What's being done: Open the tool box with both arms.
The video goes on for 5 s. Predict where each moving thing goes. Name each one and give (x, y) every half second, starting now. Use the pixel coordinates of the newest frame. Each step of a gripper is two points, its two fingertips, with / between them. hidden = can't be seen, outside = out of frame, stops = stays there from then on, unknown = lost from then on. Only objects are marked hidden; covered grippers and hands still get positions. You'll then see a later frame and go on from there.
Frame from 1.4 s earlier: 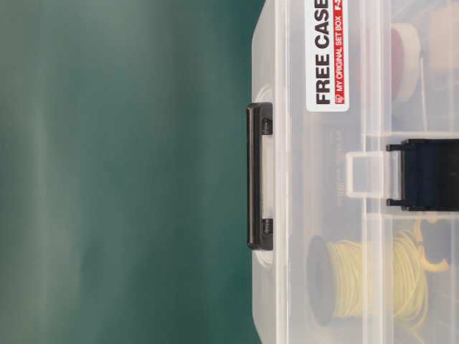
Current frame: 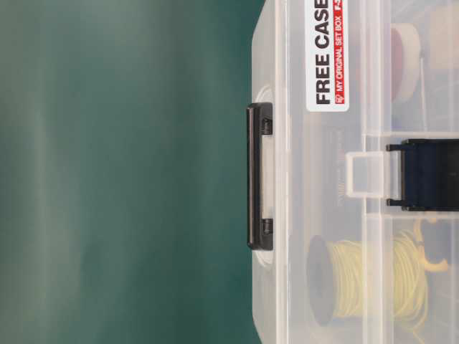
translucent tool box lid: (313, 173) (313, 173) (313, 173) (271, 173) (255, 174) (240, 175) (226, 177) (225, 178) (233, 178) (241, 178) (258, 178)
left gripper: outside outside outside outside outside outside outside (210, 321)/(83, 343) (221, 314)/(90, 343) (226, 313)/(100, 343) (222, 328)/(139, 343)
right gripper: outside outside outside outside outside outside (193, 26)/(61, 0) (200, 35)/(66, 0) (210, 42)/(76, 0) (219, 45)/(89, 13) (213, 25)/(135, 2)

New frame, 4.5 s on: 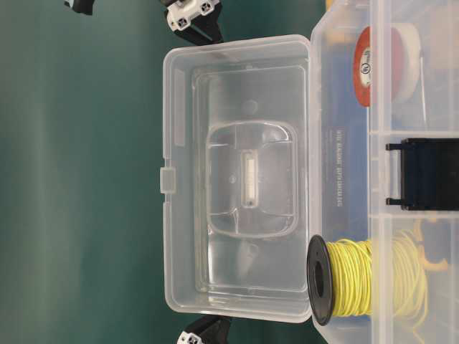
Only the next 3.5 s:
translucent tool box lid: (240, 178) (257, 178) stops
left gripper: (226, 312)/(99, 343) (222, 327)/(139, 343) (217, 332)/(176, 341) (212, 334)/(213, 338) outside outside outside outside
right gripper: (219, 45)/(88, 13) (213, 25)/(134, 2) (216, 27)/(171, 16) (221, 35)/(207, 36) (226, 34)/(235, 16) outside outside outside

